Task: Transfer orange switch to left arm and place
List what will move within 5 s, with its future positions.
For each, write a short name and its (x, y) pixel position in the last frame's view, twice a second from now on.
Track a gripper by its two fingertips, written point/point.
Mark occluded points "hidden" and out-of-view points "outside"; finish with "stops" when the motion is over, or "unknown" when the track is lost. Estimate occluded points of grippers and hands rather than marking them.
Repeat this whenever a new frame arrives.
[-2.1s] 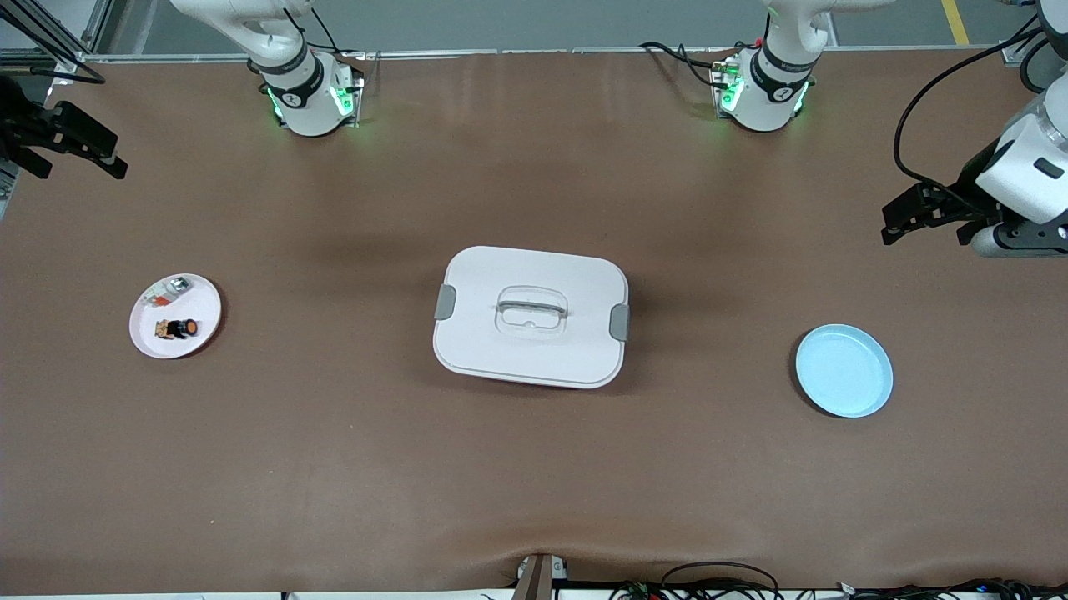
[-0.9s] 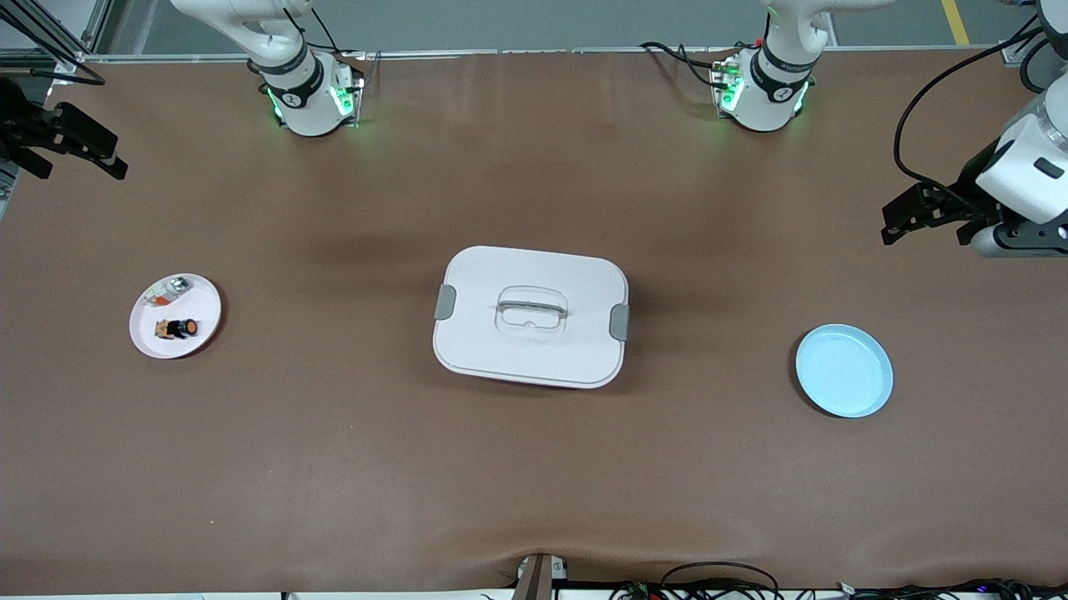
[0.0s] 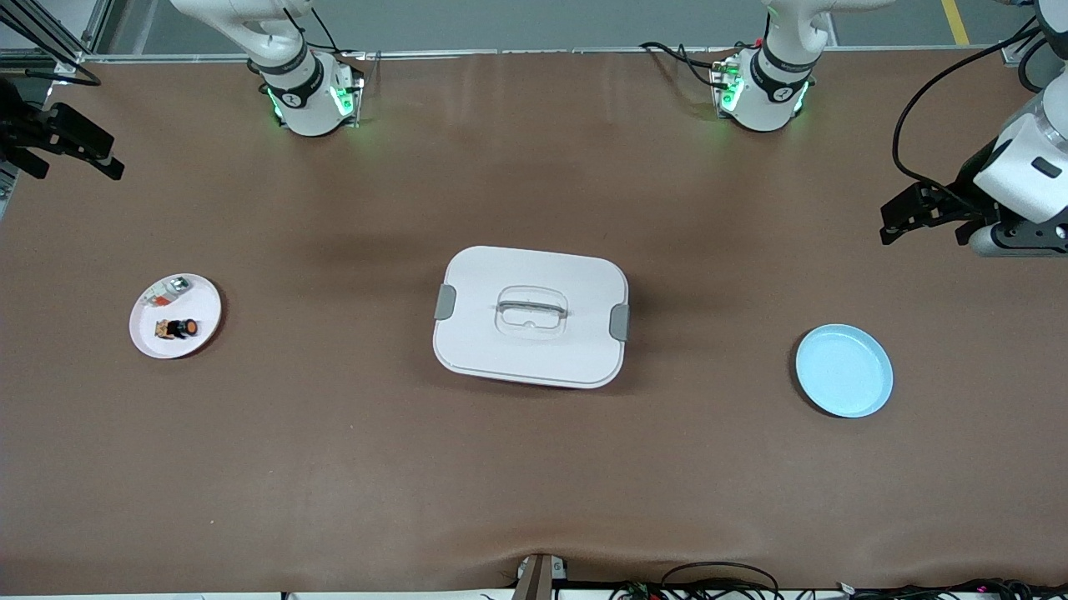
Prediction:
robot's right gripper: (50, 173)/(119, 174) (31, 178)/(105, 176) (32, 183)/(106, 181) (31, 189)/(104, 188) (17, 190)/(90, 189) (39, 240)/(100, 241) (69, 273)/(123, 273) (95, 301)/(144, 300) (123, 327)/(168, 324) (143, 334)/(186, 328) (140, 331)/(183, 324)

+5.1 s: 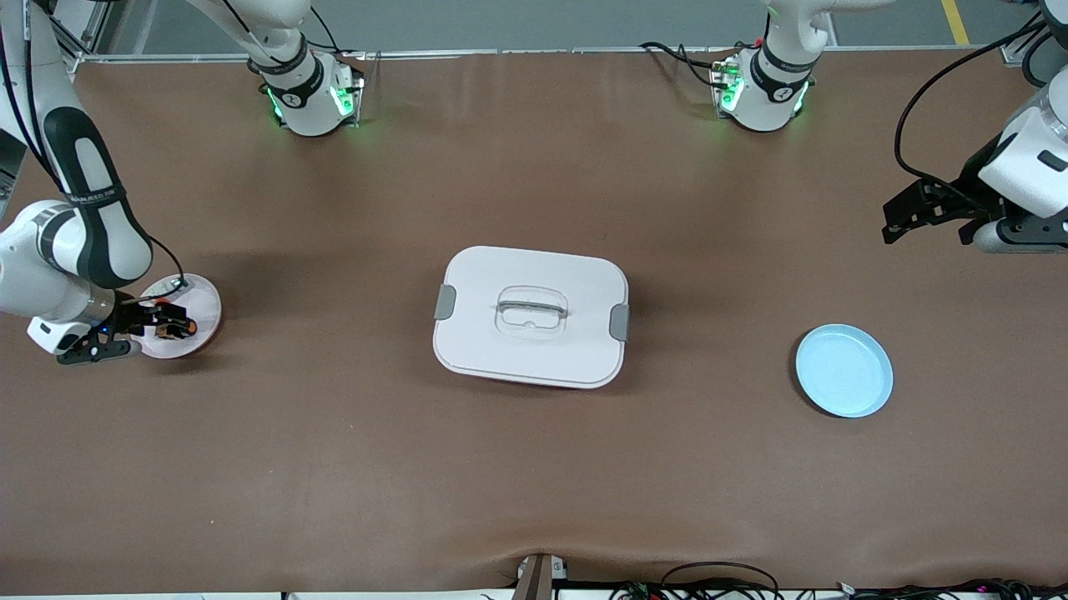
orange and black switch: (177, 328) (177, 328) (177, 328) (177, 328) (171, 327) (157, 318) (179, 300) (247, 295) (315, 291) (376, 298) (416, 314)
robot's left gripper: (888, 238)/(958, 238) (888, 238)/(958, 238) (888, 238)/(958, 238) (888, 238)/(958, 238) (889, 237)/(960, 238) (849, 222)/(914, 232) (739, 225)/(792, 247) (655, 268)/(697, 287) (572, 274)/(611, 288) (514, 278)/(552, 288) (480, 291)/(520, 299)
robot's right gripper: (141, 330)/(183, 323) (146, 330)/(187, 323) (149, 330)/(190, 325) (158, 331)/(189, 328) (154, 330)/(185, 326) (130, 319)/(163, 318) (157, 286)/(189, 294) (244, 266)/(273, 286) (316, 265)/(341, 292) (372, 279)/(393, 312) (422, 299)/(438, 337)

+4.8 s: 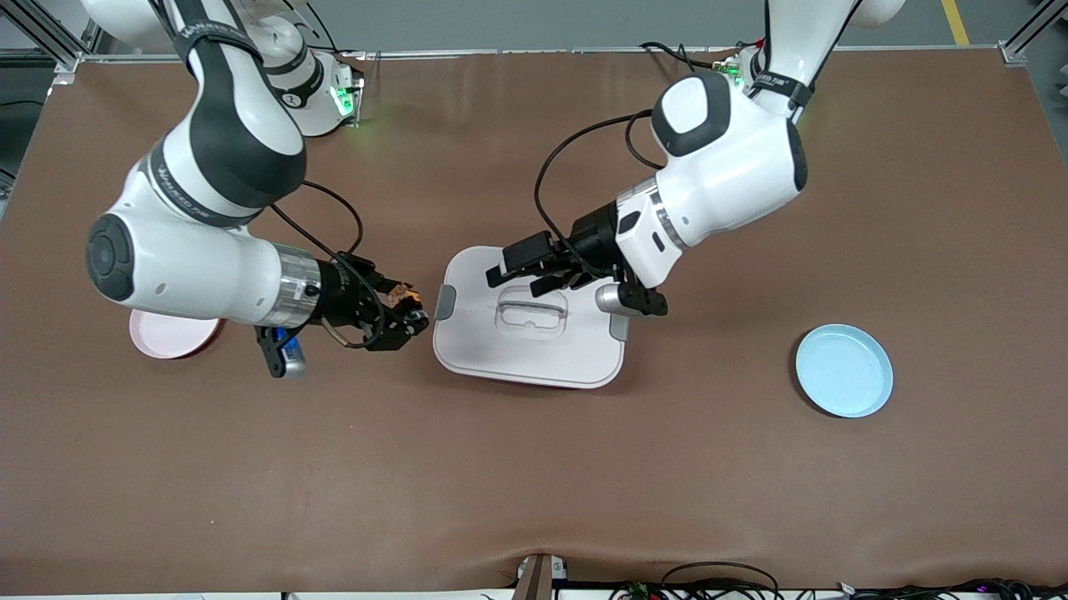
orange and black switch: (402, 308) (430, 319) (459, 330) (480, 339) (487, 344) (489, 350) (491, 355) (493, 356) (505, 352) (569, 323) (680, 290)
robot's left gripper: (489, 280)/(529, 289) (476, 305)/(516, 312) (471, 320)/(513, 331) (466, 338)/(508, 349) (463, 338)/(505, 350) (470, 347)/(498, 355) (475, 351)/(491, 356) (475, 351)/(491, 356) (488, 346)/(504, 353) (551, 315)/(569, 325) (668, 282)/(688, 292)
robot's right gripper: (401, 290)/(420, 326) (442, 308)/(456, 348) (465, 314)/(476, 356) (493, 313)/(503, 355) (494, 323)/(504, 365) (491, 329)/(500, 372) (490, 330)/(499, 374) (484, 322)/(495, 380) (453, 320)/(469, 376) (385, 309)/(413, 357) (277, 285)/(326, 312)

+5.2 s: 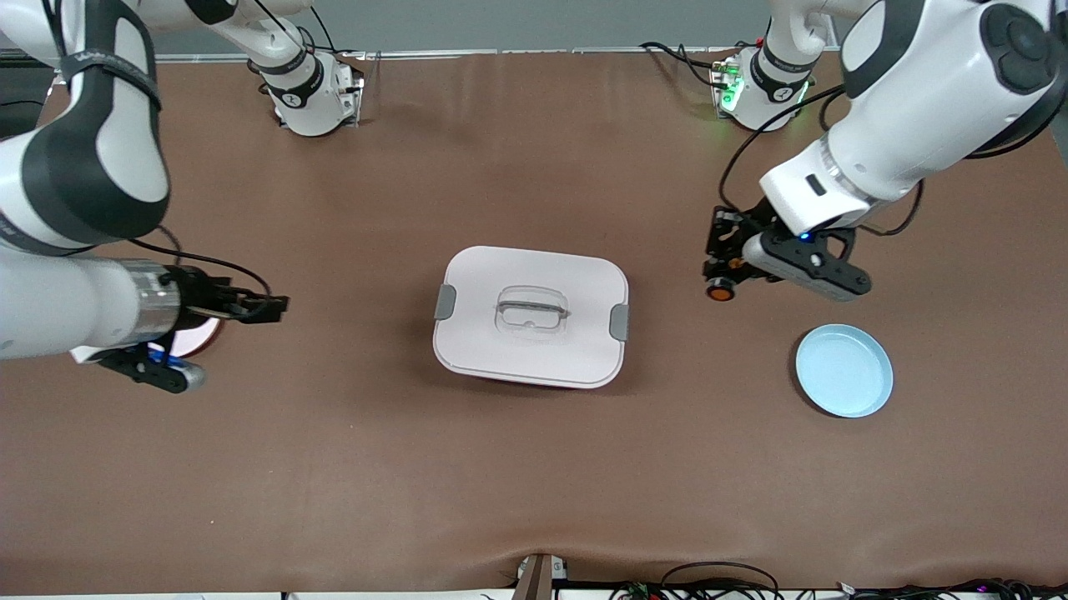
orange and black switch: (721, 278) (813, 262) (883, 256) (893, 275) (888, 302) (875, 331) (866, 354) (862, 361) (852, 365) (845, 364) (843, 363)
robot's left gripper: (708, 271)/(730, 280) (802, 254)/(825, 260) (873, 261)/(894, 259) (888, 286)/(900, 270) (885, 322)/(891, 303) (877, 359)/(879, 341) (860, 365)/(862, 348) (862, 371)/(862, 354) (849, 376)/(849, 360) (841, 374)/(841, 358) (838, 371)/(838, 355)
robot's right gripper: (227, 284)/(281, 301) (170, 282)/(230, 282) (145, 281)/(206, 275) (145, 282)/(206, 275) (146, 281)/(207, 274) (147, 281)/(209, 274) (147, 281)/(209, 274) (146, 281)/(208, 275) (143, 283)/(205, 277) (141, 288)/(204, 284) (143, 292)/(205, 289)

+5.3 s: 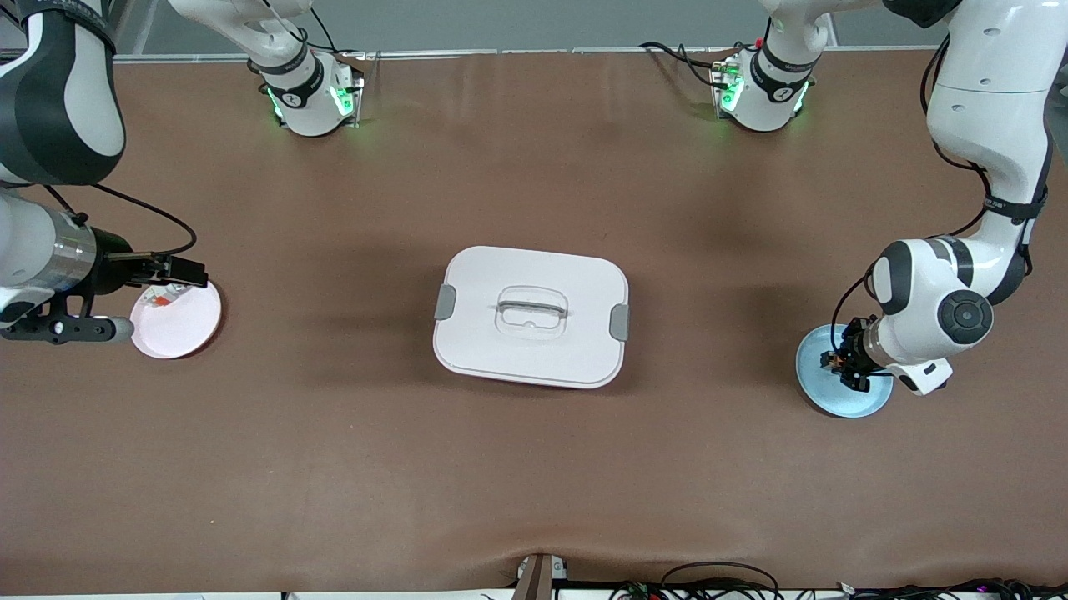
robot's left gripper: (837, 371)/(837, 355) (840, 378)/(840, 349) (847, 395)/(843, 350) (837, 396)/(838, 351) (816, 380)/(848, 350) (798, 362)/(844, 354) (826, 361)/(877, 354) (875, 331)/(934, 324) (904, 294)/(968, 287) (905, 275)/(970, 267) (903, 268)/(970, 262)
robot's right gripper: (142, 280)/(203, 281) (131, 274)/(193, 277) (111, 258)/(176, 258) (105, 249)/(171, 249) (101, 252)/(167, 252) (96, 250)/(164, 249) (93, 251)/(162, 249) (93, 250)/(162, 248) (96, 240)/(165, 237) (94, 236)/(163, 233) (91, 232)/(160, 230)

